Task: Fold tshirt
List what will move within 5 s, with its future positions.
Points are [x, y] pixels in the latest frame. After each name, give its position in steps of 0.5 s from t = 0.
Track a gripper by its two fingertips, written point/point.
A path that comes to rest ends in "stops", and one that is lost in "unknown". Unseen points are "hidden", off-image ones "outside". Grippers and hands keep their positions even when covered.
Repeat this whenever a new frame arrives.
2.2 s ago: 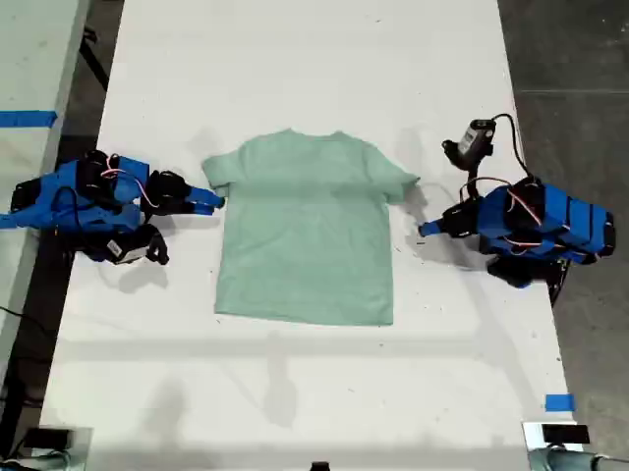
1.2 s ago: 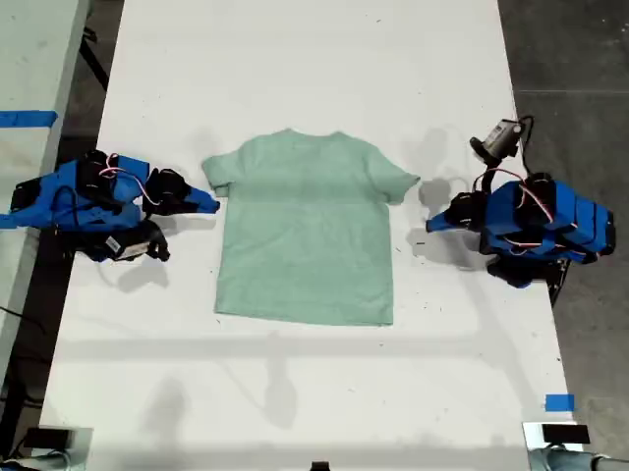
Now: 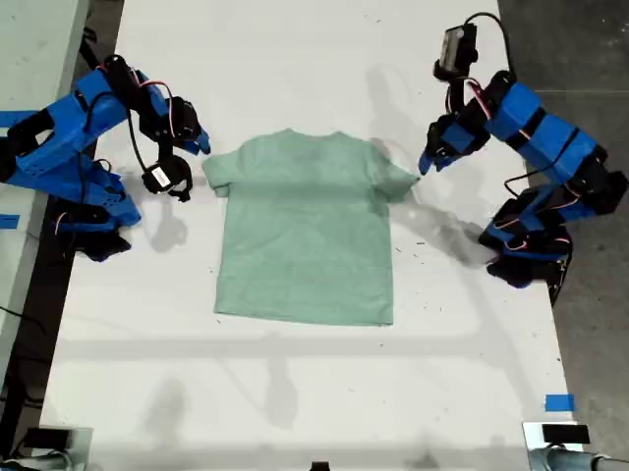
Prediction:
green t-shirt: [308, 226] [308, 226] [308, 226] [308, 226] [308, 226] [308, 226] [308, 226] [311, 225] [326, 220] [323, 221] [316, 225]
robot's left gripper: [199, 152]/[203, 151] [197, 152]/[202, 151] [206, 155]/[211, 154] [204, 161]/[209, 160] [204, 161]/[209, 160] [204, 161]/[209, 161] [202, 163]/[207, 162] stops
robot's right gripper: [436, 166]/[426, 167] [421, 167]/[395, 171] [422, 169]/[398, 174] [423, 170]/[423, 170] [427, 170]/[427, 170] [424, 150]/[399, 154] [417, 172]/[394, 176] [414, 174]/[403, 177] [412, 173]/[411, 173] [390, 155]/[389, 155] [347, 165]/[346, 165]

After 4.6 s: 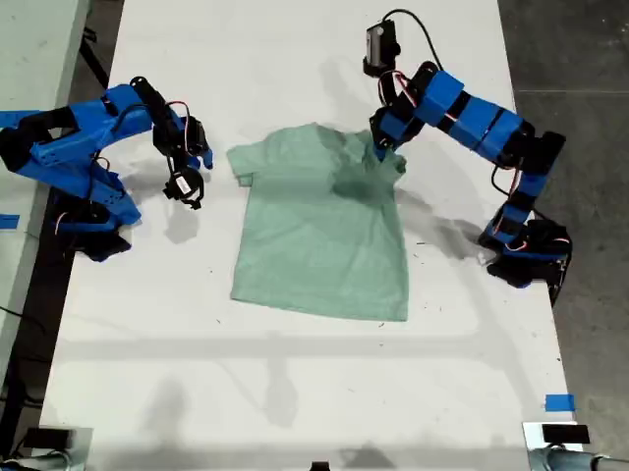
green t-shirt: [321, 222] [314, 226] [314, 226] [314, 226] [314, 226] [306, 219] [298, 213] [290, 206] [292, 207] stops
robot's left gripper: [200, 167]/[206, 166] [200, 167]/[206, 166] [202, 163]/[210, 162] [206, 137]/[228, 135] [225, 144]/[247, 144] [231, 159]/[249, 160] [236, 156]/[236, 156] [226, 135]/[227, 135] [267, 136]/[268, 136] [279, 141]/[304, 145] [250, 157]/[278, 159]
robot's right gripper: [381, 153]/[380, 154] [340, 165]/[333, 167] [362, 150]/[342, 155] [399, 174]/[383, 179] [403, 174]/[389, 179] [409, 175]/[397, 179] [415, 176]/[405, 180] [420, 176]/[410, 179] [419, 175]/[409, 178] [416, 174]/[406, 177] [412, 186]/[404, 189]

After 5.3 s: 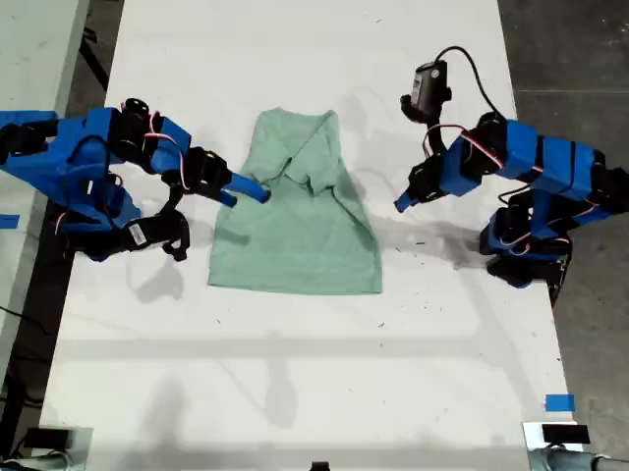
robot's left gripper: [239, 202]/[263, 200] [229, 231]/[252, 228] [229, 234]/[252, 231] [228, 238]/[250, 235] [227, 239]/[249, 237] [228, 240]/[250, 237] [227, 242]/[250, 239] [214, 263]/[238, 260] [214, 287]/[239, 287] [217, 291]/[241, 292] [217, 290]/[227, 290]
robot's right gripper: [409, 199]/[402, 202] [406, 239]/[381, 249] [392, 265]/[368, 274] [383, 271]/[379, 273] [389, 270]/[387, 271] [332, 276]/[331, 277] [316, 283]/[298, 293] [345, 253]/[329, 262] [350, 249]/[337, 257] stops

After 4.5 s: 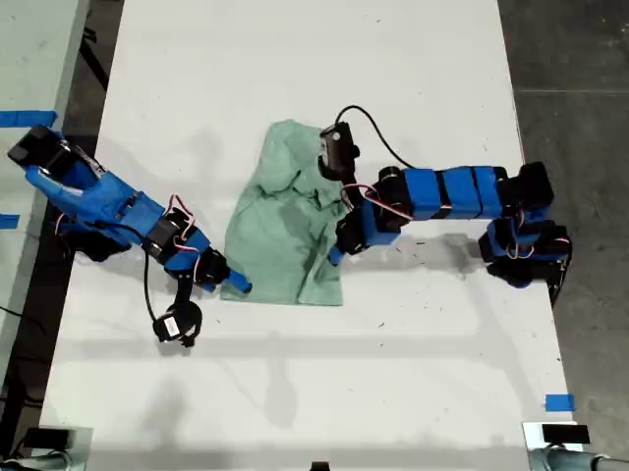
robot's left gripper: [217, 291]/[241, 292] [217, 290]/[227, 290] [219, 287]/[220, 287] [248, 282]/[249, 282] [276, 295]/[277, 295] [261, 298]/[285, 306] [244, 295]/[269, 295] [254, 289]/[276, 284] [258, 293]/[278, 287] [247, 311]/[266, 308] [247, 295]/[267, 295]
robot's right gripper: [350, 249]/[337, 257] [353, 250]/[340, 258] [358, 250]/[345, 257] [365, 248]/[352, 255] [367, 247]/[354, 254] [368, 247]/[355, 254] [352, 282]/[333, 290] [339, 298]/[319, 307] [336, 295]/[316, 304] [336, 287]/[315, 296] [331, 288]/[310, 296]

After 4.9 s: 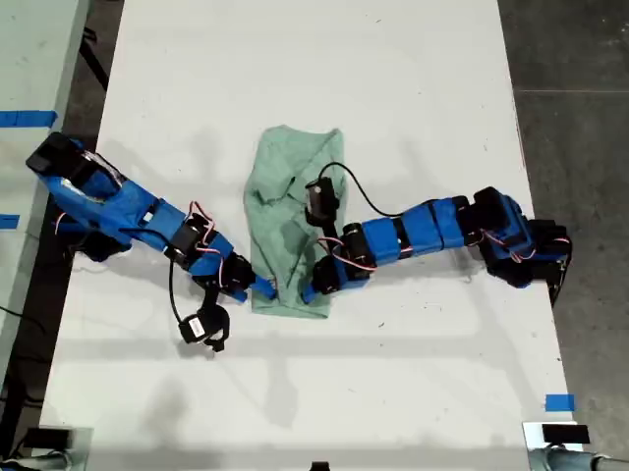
green t-shirt: [294, 220] [294, 220] [295, 220] [290, 233] [290, 229] [293, 208] [292, 203] stops
robot's left gripper: [249, 302]/[269, 300] [251, 293]/[270, 296] [263, 297]/[269, 298] [258, 309]/[259, 309] [255, 283]/[256, 283] [265, 178]/[266, 178] [261, 160]/[284, 156] [208, 114]/[230, 100] [206, 185]/[207, 185] [211, 224]/[211, 224] [211, 228]/[214, 226]
robot's right gripper: [332, 287]/[311, 296] [330, 288]/[309, 296] [332, 290]/[332, 290] [331, 300]/[331, 300] [324, 269]/[323, 269] [329, 192]/[329, 192] [341, 172]/[316, 178] [397, 151]/[377, 154] [435, 204]/[427, 204] [429, 222]/[429, 222] [318, 223]/[318, 223]

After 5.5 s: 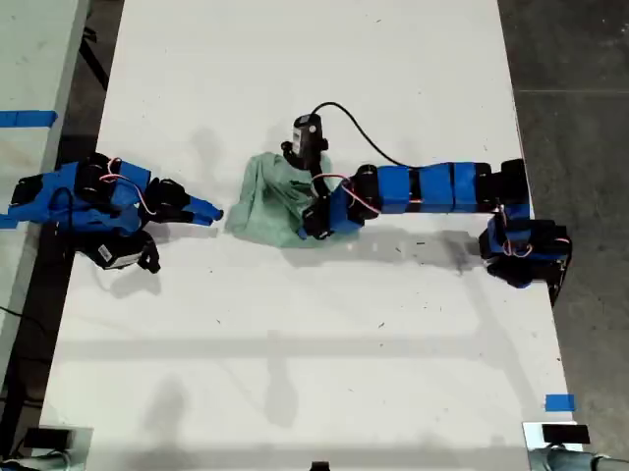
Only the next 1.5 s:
robot's right gripper: [300, 228]/[300, 229] [320, 147]/[320, 147] [375, 175]/[375, 175] [427, 245]/[426, 245]

